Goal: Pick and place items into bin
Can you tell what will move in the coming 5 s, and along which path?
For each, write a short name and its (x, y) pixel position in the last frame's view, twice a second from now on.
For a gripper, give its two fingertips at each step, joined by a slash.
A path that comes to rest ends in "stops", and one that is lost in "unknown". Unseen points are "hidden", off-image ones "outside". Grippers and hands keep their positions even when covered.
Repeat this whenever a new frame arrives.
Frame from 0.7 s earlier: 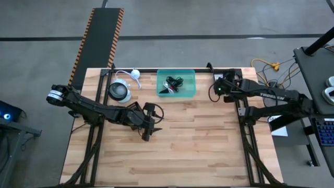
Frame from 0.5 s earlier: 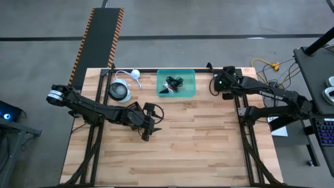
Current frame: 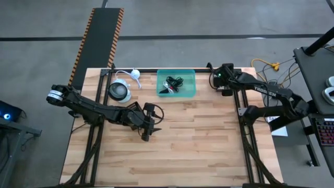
robot's left gripper: (163, 118)/(162, 127) (162, 118)/(161, 127) (162, 118)/(161, 127) (162, 118)/(161, 127) (162, 117)/(161, 126) (162, 117)/(161, 126) (163, 109)/(164, 118) (146, 103)/(148, 111) (132, 107)/(133, 107) (131, 109)/(131, 109) (131, 110)/(131, 110)
robot's right gripper: (224, 78)/(224, 78) (222, 76)/(222, 76) (222, 79)/(222, 76) (224, 82)/(224, 79) (225, 84)/(225, 78) (226, 84)/(227, 78) (193, 85)/(194, 81) (204, 98)/(205, 96) (209, 100)/(209, 99) (212, 103)/(212, 102) (211, 109)/(211, 108)

